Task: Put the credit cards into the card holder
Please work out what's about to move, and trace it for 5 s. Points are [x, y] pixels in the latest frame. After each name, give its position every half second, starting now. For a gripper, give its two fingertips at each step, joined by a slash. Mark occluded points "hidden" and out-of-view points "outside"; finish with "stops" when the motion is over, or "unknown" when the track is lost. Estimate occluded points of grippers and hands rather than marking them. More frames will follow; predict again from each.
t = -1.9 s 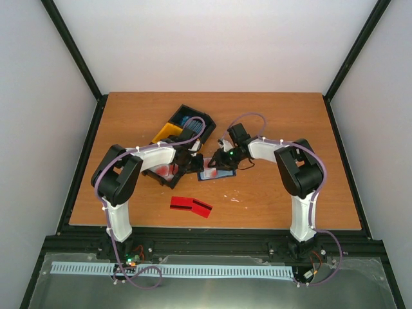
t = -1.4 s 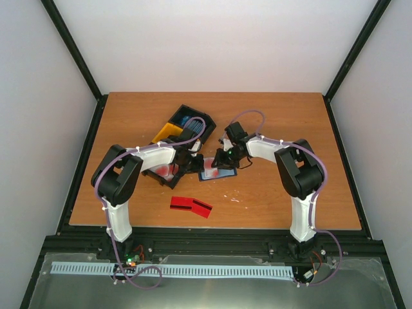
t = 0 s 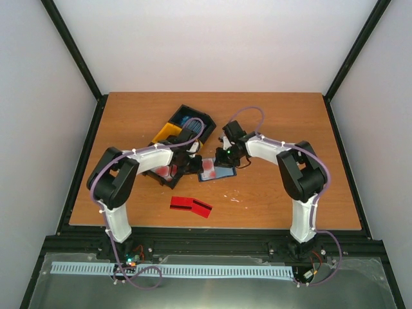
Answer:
robot's right gripper: [215, 165]/[217, 165] [219, 159]/[226, 159] [215, 165]/[225, 164] [218, 171]/[228, 168] [223, 167]/[228, 165] [227, 165]/[227, 165] [226, 161]/[226, 161] [210, 162]/[212, 162] [205, 163]/[212, 162] [211, 164]/[221, 164] [200, 168]/[211, 168]

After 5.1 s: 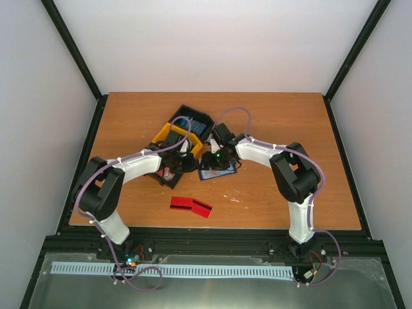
robot's left gripper: [193, 168]/[196, 167] [198, 165]/[201, 165] [209, 159]/[211, 158] [208, 159]/[210, 159] [206, 166]/[208, 166] [202, 166]/[205, 165] [198, 149]/[208, 150] [172, 143]/[190, 144] [153, 162]/[163, 161] [151, 161]/[161, 161] [149, 162]/[160, 161]
robot's right gripper: [200, 168]/[210, 169] [209, 154]/[218, 155] [216, 162]/[219, 162] [211, 169]/[213, 169] [215, 161]/[217, 161] [222, 169]/[225, 169] [221, 154]/[225, 154] [220, 151]/[227, 152] [218, 155]/[225, 155] [216, 155]/[224, 155] [187, 159]/[193, 158]

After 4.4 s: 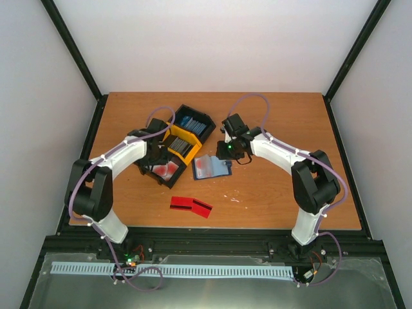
robot's right gripper: [217, 155]/[224, 155] [199, 157]/[206, 156] [170, 170]/[172, 169] [165, 169]/[167, 169] [166, 171]/[167, 171] [167, 171]/[167, 171] [166, 170]/[167, 170] [166, 169]/[169, 169] [160, 169]/[164, 170] [161, 170]/[166, 170] [162, 168]/[168, 169]

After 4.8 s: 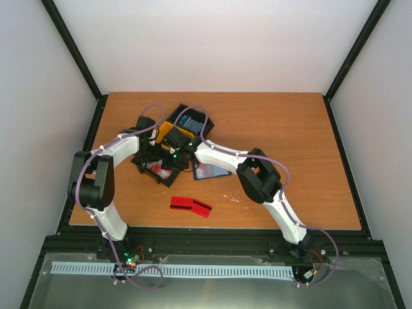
white card with red circles: [158, 167] [157, 166] [157, 166] [157, 165] [158, 165] [158, 165] [157, 165] [160, 163] [163, 159] [193, 144] [212, 150]
robot's left gripper: [152, 159]/[156, 158] [153, 158]/[156, 158] [153, 158]/[155, 157] [147, 155]/[158, 154] [149, 150]/[159, 147] [148, 158]/[154, 156] [147, 159]/[153, 158] [145, 156]/[153, 154] [140, 150]/[153, 145] [157, 148]/[169, 143] [189, 147]/[201, 141]
robot's right gripper: [162, 167]/[169, 168] [160, 168]/[165, 169] [158, 167]/[159, 167] [165, 167]/[165, 167] [169, 161]/[170, 161] [160, 165]/[165, 166] [159, 167]/[162, 167] [161, 165]/[162, 165] [166, 161]/[167, 161] [195, 148]/[196, 148] [217, 153]/[217, 153]

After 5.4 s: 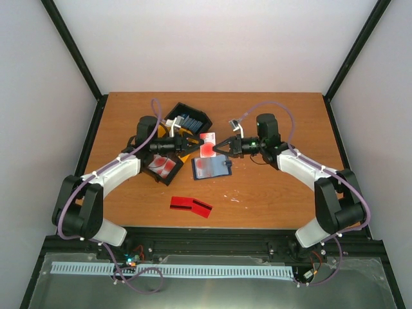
white card with red circles: [207, 145] [207, 147] [208, 156] [207, 162] [207, 164] [209, 165] [209, 166] [208, 165] [205, 163] [202, 158] [202, 157]
robot's left gripper: [200, 147]/[204, 143] [204, 145]/[204, 145] [207, 154]/[207, 154] [205, 159]/[206, 159] [205, 162]/[206, 162] [207, 163]/[208, 163] [209, 162]/[209, 161] [205, 161]/[205, 161] [203, 160]/[203, 160] [198, 157]/[198, 157] [199, 155]/[200, 155]
robot's right gripper: [214, 149]/[214, 149] [213, 151]/[213, 152] [227, 155]/[236, 159] [225, 165]/[236, 167] [225, 167]/[233, 168] [226, 167]/[232, 168] [226, 167]/[231, 168] [226, 168]/[230, 168] [223, 167]/[228, 168] [219, 168]/[227, 168] [217, 169]/[226, 169]

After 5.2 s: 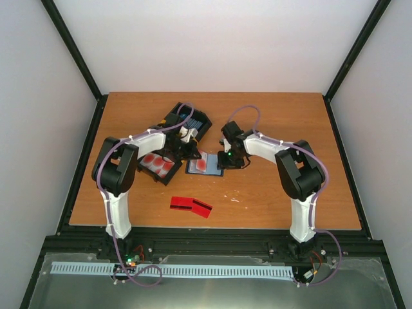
blue card holder: [205, 164] [206, 166] [205, 167] [205, 167] [205, 167] [205, 166] [204, 164] [203, 165] [199, 166] stops
white card with red circles: [196, 163] [196, 165] [196, 166] [196, 166] [196, 166] [195, 166] [195, 165] [194, 166] [190, 167] stops
robot's left gripper: [200, 158]/[200, 157] [201, 160]/[201, 160] [199, 161]/[199, 161] [199, 162]/[199, 162] [202, 163]/[202, 163] [200, 163]/[201, 162] [201, 160]/[201, 160] [200, 164]/[204, 163] [194, 165]/[202, 163] [191, 168]/[200, 164] [192, 170]/[199, 167]
robot's right gripper: [218, 169]/[226, 169] [218, 169]/[226, 169] [219, 169]/[225, 169] [219, 169]/[225, 169] [219, 169]/[225, 169] [219, 169]/[225, 169] [218, 169]/[224, 168] [218, 168]/[223, 168] [217, 168]/[222, 168] [213, 168]/[217, 168] [213, 168]/[216, 168]

